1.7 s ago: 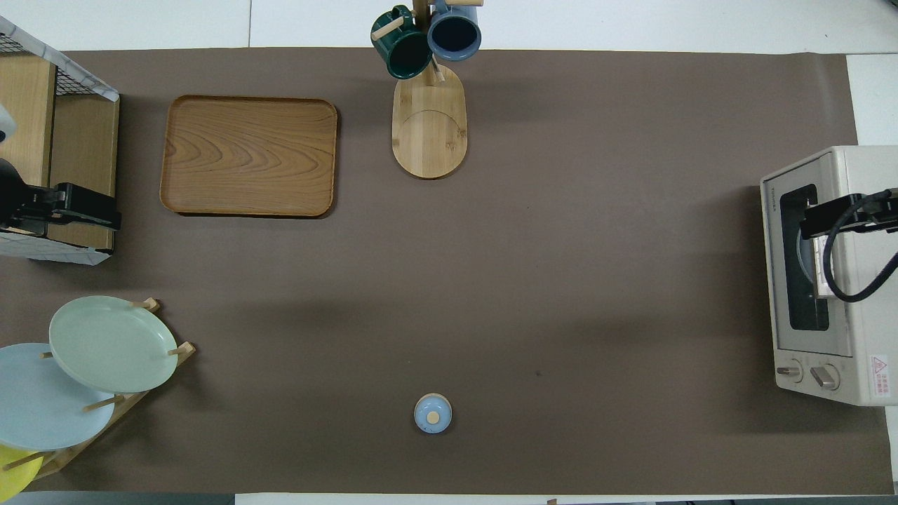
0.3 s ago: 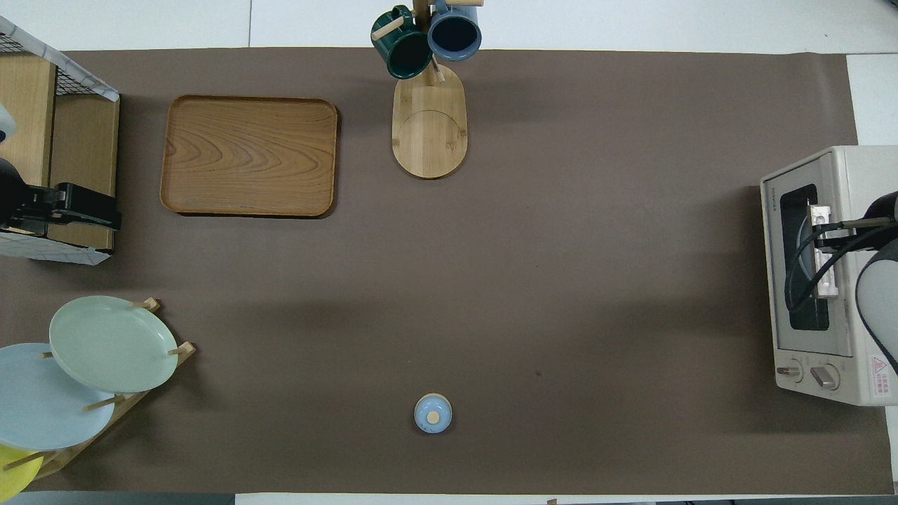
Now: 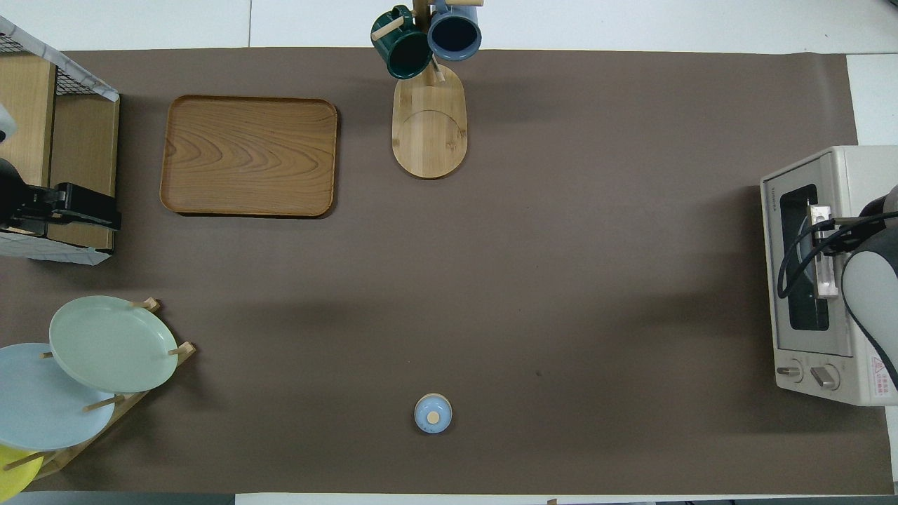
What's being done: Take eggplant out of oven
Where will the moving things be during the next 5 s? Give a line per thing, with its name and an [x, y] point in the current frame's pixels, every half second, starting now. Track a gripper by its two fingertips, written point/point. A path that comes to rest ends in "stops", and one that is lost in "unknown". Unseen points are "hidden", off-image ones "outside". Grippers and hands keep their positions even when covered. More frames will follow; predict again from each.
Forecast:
toaster oven door: [805, 255] [793, 255] [759, 258] [736, 261] [728, 263] stops
light blue plate: hidden hidden hidden hidden hidden hidden hidden [788, 241] [738, 243] [495, 265] [455, 271]
dark purple eggplant: hidden hidden hidden hidden hidden hidden hidden hidden hidden [500, 264] [460, 271]
robot's left gripper: [110, 219]/[38, 223] [110, 219]/[38, 223] [110, 219]/[38, 223] [110, 219]/[38, 223] [110, 219]/[38, 223] [111, 220]/[39, 224] [109, 221]/[36, 224] [108, 221]/[35, 226] [122, 231]/[53, 236] [159, 251]/[97, 255] [180, 258]/[122, 262]
robot's right gripper: [829, 250]/[828, 250] [810, 250]/[810, 250] [720, 252]/[720, 252] [679, 253]/[678, 253] [673, 247]/[673, 247] [736, 244]/[708, 244] [752, 248]/[723, 249] [729, 252]/[727, 252] [608, 255]/[606, 255] [443, 262]/[442, 262] [397, 271]/[396, 271]

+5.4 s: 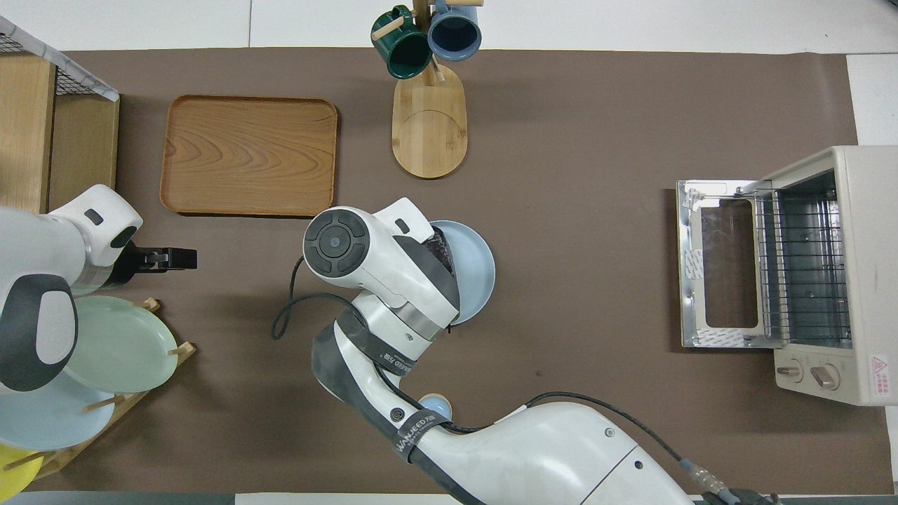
toaster oven door: [727, 264] [727, 264] [727, 264] [727, 264] [727, 264] [732, 262] [759, 259] [797, 256] [805, 255] stops
dark purple eggplant: [448, 274] hidden [446, 274] [446, 274] [446, 274] [442, 267] [371, 232] [264, 182] [237, 154] [238, 147] [243, 150]
robot's left gripper: [189, 259]/[133, 263] [194, 259]/[139, 262] [292, 258]/[237, 260] [421, 252]/[370, 263] [477, 269]/[430, 280] [460, 270]/[443, 274] [394, 224]/[380, 229] [273, 178]/[259, 182] [242, 151]/[229, 154] [253, 144]/[231, 148] [243, 127]/[195, 136]
robot's right gripper: [399, 266]/[383, 265] [492, 240]/[470, 238] [625, 247]/[625, 247] [652, 267]/[652, 267] [668, 268]/[667, 268] [678, 264]/[677, 264] [771, 254]/[771, 255] [825, 259]/[818, 261] [874, 235]/[824, 246] [865, 240]/[790, 248] [878, 232]/[801, 234]

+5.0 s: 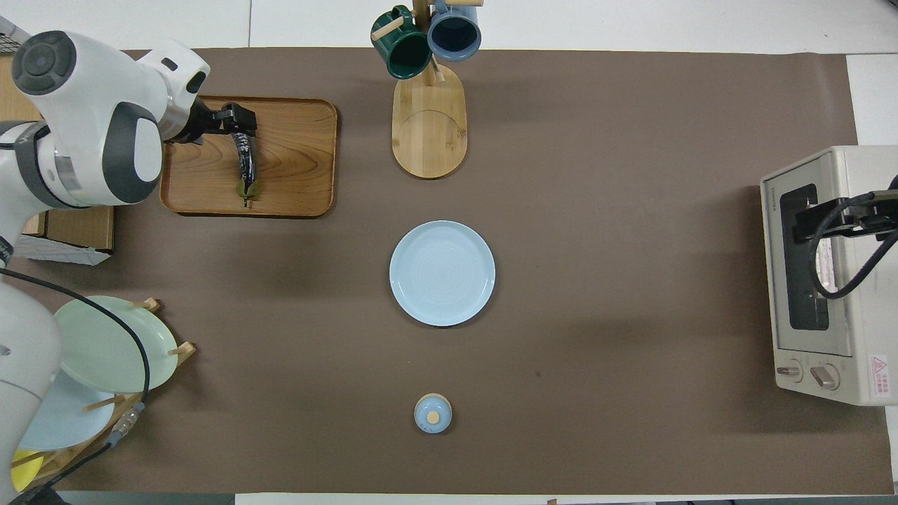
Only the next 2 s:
robot's left gripper: [248, 128]/[200, 137] [188, 172]/[129, 183] [107, 215]/[33, 229] [118, 251]/[41, 263] [111, 246]/[33, 259]

